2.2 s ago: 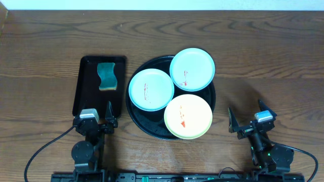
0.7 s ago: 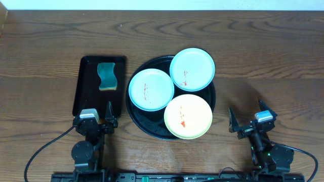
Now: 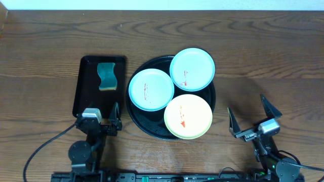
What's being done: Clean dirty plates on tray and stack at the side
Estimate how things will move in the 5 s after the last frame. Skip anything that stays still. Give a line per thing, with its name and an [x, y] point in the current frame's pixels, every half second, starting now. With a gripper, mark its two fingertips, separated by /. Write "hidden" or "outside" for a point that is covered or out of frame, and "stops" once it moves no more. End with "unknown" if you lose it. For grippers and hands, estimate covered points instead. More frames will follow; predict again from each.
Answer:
robot's left gripper: [95, 102]/[116, 103] [93, 79]/[115, 80] [98, 66]/[119, 66] [94, 60]/[116, 60] [94, 58]/[116, 58] [96, 56]/[117, 55] [96, 64]/[116, 61] [91, 66]/[112, 62] [92, 68]/[112, 64] [97, 74]/[115, 71] [102, 81]/[118, 79]
robot's right gripper: [230, 108]/[260, 95] [237, 88]/[270, 74] [229, 57]/[254, 42] [228, 53]/[251, 39] [224, 50]/[246, 41] [182, 56]/[203, 52] [169, 82]/[181, 81] [167, 91]/[177, 90] [169, 89]/[172, 89] [170, 88]/[170, 88] [170, 88]/[170, 88]

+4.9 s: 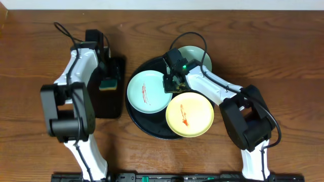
green and yellow sponge: [107, 76] [107, 76] [115, 65] [141, 84] [143, 89] [146, 90] [145, 88] [145, 89] [146, 90] [146, 91] [145, 93]
robot's left gripper: [102, 78]/[117, 77] [109, 81]/[111, 80] [109, 64]/[111, 64] [143, 90]/[144, 90] [140, 94]/[142, 93] [145, 95]/[151, 95] [141, 91]/[150, 90] [138, 91]/[151, 90] [139, 91]/[150, 90] [143, 90]/[145, 90] [147, 101]/[148, 101]

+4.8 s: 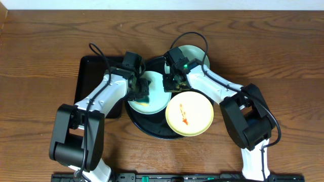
green and yellow sponge: [144, 93] [146, 94] [148, 96] [145, 91] [146, 88] [149, 91] [134, 80] [119, 69] [111, 66] [108, 69] [106, 71]
light blue plate with thin red streaks: [149, 93] [149, 93] [148, 94] [148, 94] [148, 94] [148, 95] [148, 95] [148, 95] [150, 84] [152, 68] [157, 56]
robot's left gripper: [142, 95]/[143, 95] [144, 89]/[145, 89] [140, 94]/[141, 94] [147, 84]/[148, 84] [139, 94]/[141, 94] [153, 83]/[154, 83] [140, 90]/[141, 90] [136, 68]/[137, 68] [102, 70]/[103, 69] [102, 71]/[103, 71] [102, 73]/[104, 72]
robot's right gripper: [169, 87]/[169, 87] [169, 88]/[169, 88] [168, 87]/[168, 87] [168, 88]/[168, 88] [168, 88]/[168, 88] [168, 88]/[168, 88] [168, 88]/[168, 88] [168, 88]/[168, 88] [168, 75]/[168, 75] [170, 60]/[170, 60] [175, 56]/[175, 56]

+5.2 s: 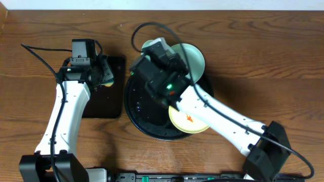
light blue plate with thin red streaks: [159, 55] [193, 62] [227, 70] [236, 79] [236, 81] stops
yellow plate: [192, 111] [192, 111] [192, 111] [192, 111] [192, 111] [192, 111] [189, 116] [169, 101] [159, 101] [157, 104] [157, 104]
robot's right gripper: [177, 55]/[177, 55] [229, 44]/[229, 44] [261, 70]/[261, 70] [254, 86]/[260, 90] [239, 83]/[250, 87] [213, 104]/[224, 105] [210, 113]/[210, 113] [187, 93]/[187, 93] [177, 99]/[179, 99] [168, 97]/[175, 95] [167, 90]/[174, 87]

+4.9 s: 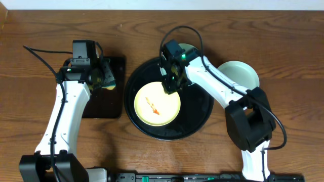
green and yellow sponge: [108, 75] [108, 75] [108, 77] [116, 81] [138, 86] [149, 90] [156, 95] [152, 94] [153, 96] [158, 99] [156, 99]
robot's left gripper: [104, 76]/[106, 76] [104, 76]/[106, 76] [104, 77]/[106, 76] [112, 83]/[113, 83] [136, 89]/[137, 89] [149, 95]/[150, 95] [156, 100]/[157, 100] [146, 93]/[147, 93] [153, 99]/[154, 99] [157, 98]/[158, 98] [148, 96]/[149, 96]
robot's right gripper: [166, 91]/[173, 88] [173, 93]/[179, 90] [177, 96]/[178, 96] stops

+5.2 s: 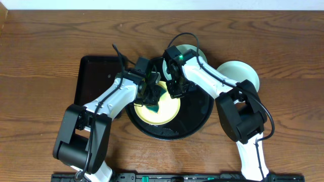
green and yellow sponge: [156, 99] [159, 99] [161, 100] [161, 100] [160, 100] [159, 104] [158, 111] [154, 101] [151, 97] [154, 97] [143, 93]
robot's left gripper: [155, 102]/[156, 102] [144, 90]/[145, 90] [162, 101]/[163, 101] [141, 92]/[142, 92] [164, 103]/[165, 104] [146, 107]/[147, 107] [158, 114]/[159, 114] [145, 98]/[146, 98] [148, 101]/[149, 101] [150, 93]/[151, 93] [142, 97]/[143, 97]

